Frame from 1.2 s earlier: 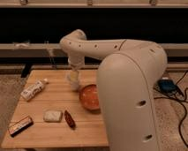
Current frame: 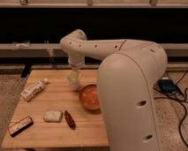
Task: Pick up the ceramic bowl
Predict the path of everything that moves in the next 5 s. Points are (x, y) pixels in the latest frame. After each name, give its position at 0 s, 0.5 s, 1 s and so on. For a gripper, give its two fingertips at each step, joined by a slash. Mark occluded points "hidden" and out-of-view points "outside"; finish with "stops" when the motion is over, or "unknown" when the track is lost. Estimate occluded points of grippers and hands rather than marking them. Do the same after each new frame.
robot's right gripper: (74, 82)/(82, 67) (74, 82)/(82, 67) (74, 82)/(82, 67) (83, 86)/(90, 72) (88, 93)/(96, 80) (90, 95)/(99, 83) (94, 96)/(104, 85) (98, 95)/(104, 88) (101, 92)/(102, 91) (104, 90)/(105, 89) (105, 87)/(106, 86)

